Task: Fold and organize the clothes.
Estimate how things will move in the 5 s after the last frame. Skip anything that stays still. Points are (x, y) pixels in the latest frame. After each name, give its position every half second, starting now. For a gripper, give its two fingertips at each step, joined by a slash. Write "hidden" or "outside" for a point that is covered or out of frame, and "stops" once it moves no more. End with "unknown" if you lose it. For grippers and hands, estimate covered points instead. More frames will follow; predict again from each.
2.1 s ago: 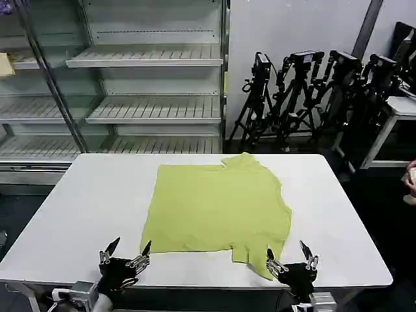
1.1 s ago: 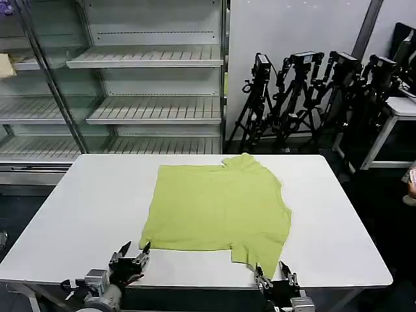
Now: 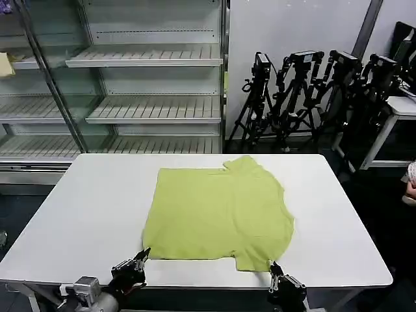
lime green T-shirt: (220, 214) (220, 216) (220, 210) (219, 204) (219, 204) (219, 204) (219, 204) (219, 204) (220, 204) (222, 206) (223, 211)
robot's left gripper: (148, 246)/(148, 246) (145, 242)/(146, 242) (146, 231)/(147, 231) (147, 220)/(148, 220) (151, 216)/(152, 216) (144, 215)/(165, 214) (139, 213)/(160, 213) (136, 221)/(159, 224) (146, 225)/(152, 226) (152, 229)/(153, 229) (156, 231)/(157, 231)
robot's right gripper: (273, 257)/(273, 257) (279, 240)/(279, 240) (277, 220)/(277, 220) (272, 204)/(272, 204) (267, 201)/(267, 201) (253, 204)/(275, 201) (256, 206)/(279, 202) (264, 213)/(287, 208) (267, 221)/(288, 218) (279, 227)/(279, 227) (280, 232)/(280, 232)

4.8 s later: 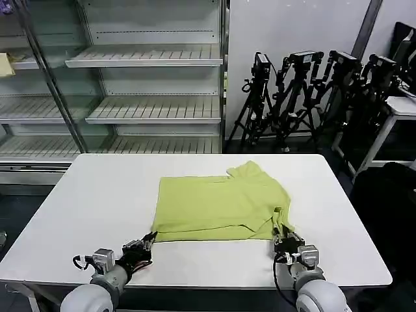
lime green T-shirt: (224, 207) (222, 216) (221, 226) (219, 234) (219, 236) stops
robot's left gripper: (154, 230)/(155, 230) (157, 233)/(157, 233) (154, 245)/(155, 245) (142, 262)/(143, 262) (124, 256)/(149, 258) (117, 232)/(142, 234) (114, 210)/(138, 212) (124, 201)/(146, 203) (139, 193)/(159, 194) (154, 194)/(155, 194) (156, 197)/(157, 197)
robot's right gripper: (279, 229)/(279, 229) (281, 237)/(281, 237) (278, 250)/(278, 250) (269, 262)/(281, 258) (266, 250)/(292, 242) (269, 221)/(294, 215) (258, 192)/(279, 187) (247, 178)/(266, 174) (248, 180)/(267, 176) (256, 185)/(256, 185) (252, 189)/(252, 189)

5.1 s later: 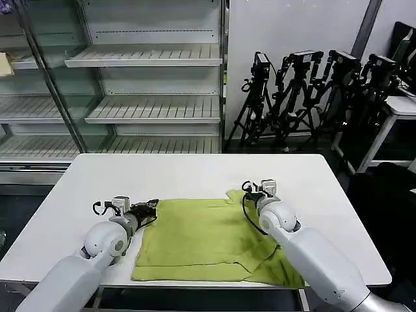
lime green T-shirt: (217, 239) (216, 238) (215, 237) (215, 240) (215, 248) (216, 251) stops
robot's left gripper: (157, 198)/(158, 198) (155, 190)/(156, 190) (152, 190)/(153, 190) (149, 196)/(149, 196) (147, 210)/(147, 210) (148, 223)/(149, 224) (138, 224)/(159, 229) (133, 218)/(156, 222) (135, 228)/(159, 229) (139, 237)/(163, 235) (138, 243)/(161, 241)
robot's right gripper: (252, 189)/(252, 189) (251, 185)/(251, 185) (256, 178)/(256, 178) (266, 184)/(266, 184) (272, 204)/(272, 204) (277, 224)/(277, 224) (264, 233)/(288, 228) (266, 231)/(291, 226) (272, 231)/(297, 228) (277, 231)/(302, 227) (277, 230)/(303, 226)

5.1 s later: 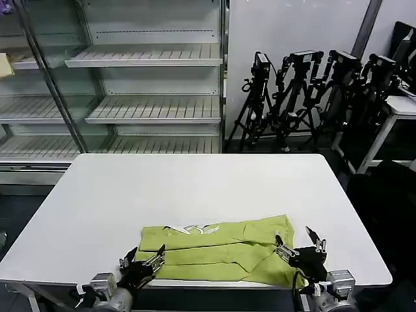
lime green T-shirt: (216, 252) (216, 252) (214, 252) (182, 252) (122, 245) (122, 246) (142, 244) (147, 245) (151, 246) stops
robot's left gripper: (146, 243)/(155, 242) (149, 244)/(151, 244) (147, 243)/(149, 243) (120, 239)/(121, 239) (58, 230)/(59, 229) (55, 217)/(56, 216) (106, 208)/(107, 208) (151, 216)/(152, 216) (158, 230)/(176, 225) (146, 227)/(165, 225) (110, 228)/(131, 224)
robot's right gripper: (278, 229)/(304, 226) (279, 228)/(306, 224) (282, 224)/(309, 220) (285, 218)/(312, 215) (288, 212)/(315, 208) stops

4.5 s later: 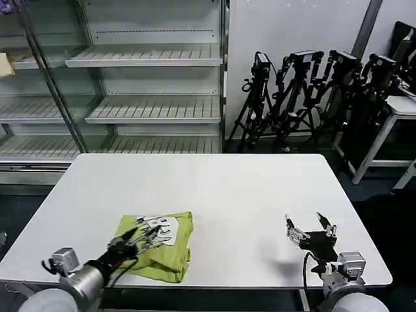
robot's left gripper: (146, 227)/(165, 225) (110, 228)/(131, 224) (109, 236)/(128, 230) (120, 238)/(138, 232) (126, 233)/(129, 232) (117, 235)/(133, 229) (114, 229)/(130, 222) (124, 232)/(138, 222) (131, 228)/(132, 228) (133, 229)/(133, 228) (127, 225)/(128, 225)
robot's right gripper: (289, 214)/(315, 211) (290, 213)/(316, 211) (292, 212)/(319, 210) (295, 212)/(322, 210) (296, 212)/(323, 210) (297, 212)/(324, 209) (298, 212)/(325, 210) stops

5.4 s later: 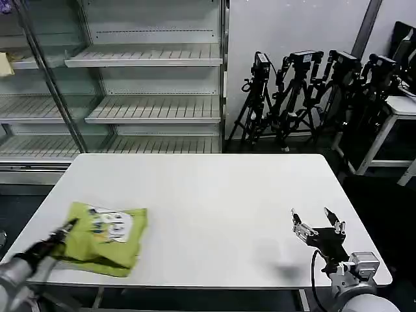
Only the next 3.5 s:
lime green T-shirt: (101, 238) (35, 218) (83, 228) (131, 220) (163, 219) (172, 221) stops
robot's left gripper: (92, 222)/(92, 221) (20, 191)/(22, 191) (92, 219)/(94, 219) (157, 220)/(158, 220) (179, 212)/(191, 211) (186, 204)/(202, 198) (132, 194)/(153, 192) (92, 198)/(118, 198)
robot's right gripper: (297, 209)/(325, 208) (296, 205)/(323, 203) (295, 208)/(322, 206) (293, 211)/(321, 209) (293, 211)/(321, 209) (290, 209)/(318, 207) (281, 208)/(309, 204) (275, 210)/(302, 205)

